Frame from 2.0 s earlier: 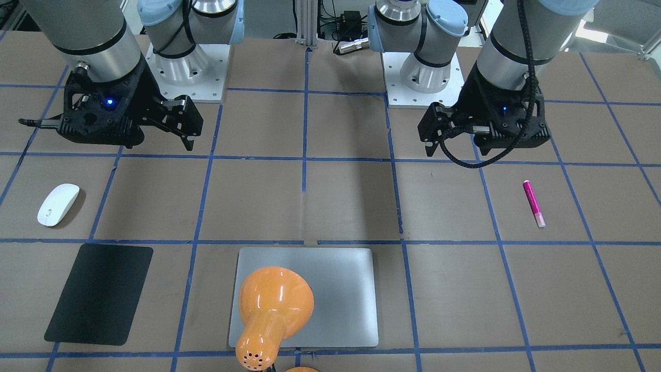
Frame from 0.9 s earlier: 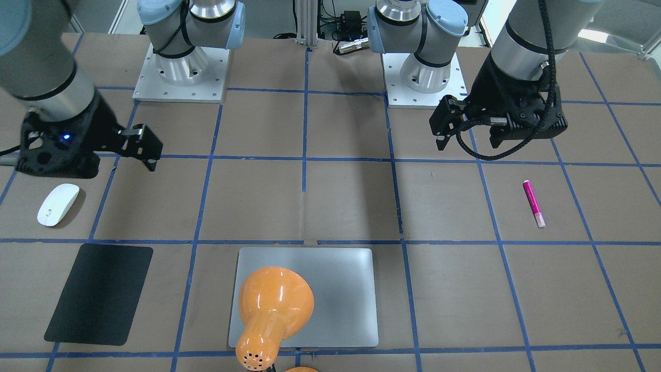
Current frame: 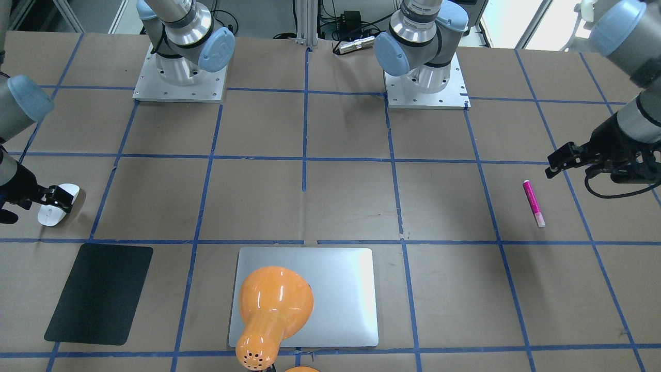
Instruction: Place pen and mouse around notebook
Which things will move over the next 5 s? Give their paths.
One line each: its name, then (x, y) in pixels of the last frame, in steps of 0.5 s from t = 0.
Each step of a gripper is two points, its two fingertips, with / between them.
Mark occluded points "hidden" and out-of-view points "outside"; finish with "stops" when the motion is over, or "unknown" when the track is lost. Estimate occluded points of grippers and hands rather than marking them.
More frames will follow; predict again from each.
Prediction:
white computer mouse: (58, 205) (55, 206) (53, 207) (71, 232) (92, 259) (98, 274) (97, 285) stops
pink pen: (533, 204) (533, 204) (533, 204) (535, 202) (537, 200) (503, 200) (457, 200) (399, 199) (334, 197) (323, 198) (312, 199)
robot's left gripper: (583, 175)/(546, 175) (561, 200)/(528, 197) (548, 201)/(519, 201) (538, 203)/(522, 203) (536, 201)/(530, 201) (524, 195)/(518, 196) (469, 198)/(465, 202) (386, 195)/(384, 201) (332, 195)/(331, 202) (304, 198)/(303, 204) (301, 193)/(298, 209)
robot's right gripper: (69, 210)/(32, 207) (81, 206)/(45, 203) (73, 207)/(48, 205) (74, 226)/(47, 225) (114, 258)/(87, 257) (113, 277)/(86, 276) (117, 286)/(80, 284) (109, 271)/(63, 269) (152, 218)/(103, 219) (172, 181)/(121, 182) (172, 178)/(120, 177)

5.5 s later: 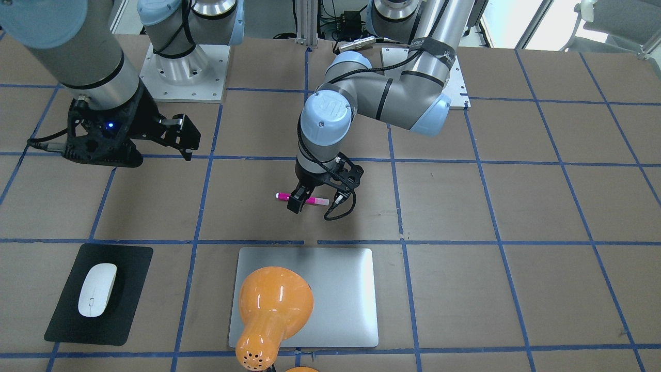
robot's left gripper: (316, 180)/(298, 208) (362, 168)/(325, 179) (443, 143)/(401, 146) (472, 131)/(429, 136) (463, 132)/(419, 137) stops
robot's right gripper: (188, 156)/(137, 152) (202, 121)/(149, 118) (200, 121)/(147, 119) (198, 140)/(145, 137) stops

